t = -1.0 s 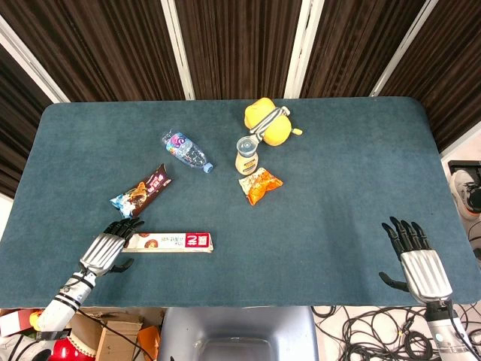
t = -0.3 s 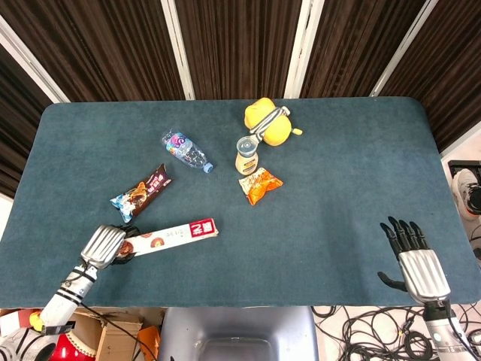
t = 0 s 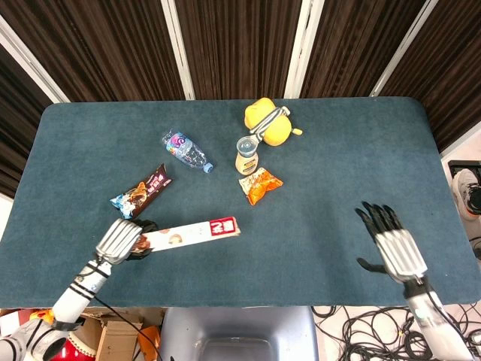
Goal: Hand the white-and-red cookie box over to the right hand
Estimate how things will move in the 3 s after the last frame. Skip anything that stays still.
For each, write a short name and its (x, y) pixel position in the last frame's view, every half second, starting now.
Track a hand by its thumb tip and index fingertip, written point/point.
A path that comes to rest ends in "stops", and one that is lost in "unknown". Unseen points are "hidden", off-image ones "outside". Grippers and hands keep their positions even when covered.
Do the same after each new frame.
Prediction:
white-and-red cookie box: (186, 235) (222, 239) (225, 237) (224, 238) (277, 228) (303, 224) (305, 225)
left robot hand: (150, 250)/(156, 228) (186, 250)/(192, 229) (190, 247)/(198, 226) (189, 247)/(198, 226) (125, 239)/(127, 198) (89, 251)/(86, 205) (82, 263)/(77, 219)
right robot hand: (358, 259)/(356, 209) (281, 241)/(268, 192) (252, 250)/(240, 208) (256, 246)/(249, 221) (308, 241)/(305, 219) (342, 245)/(337, 211) (354, 255)/(350, 210)

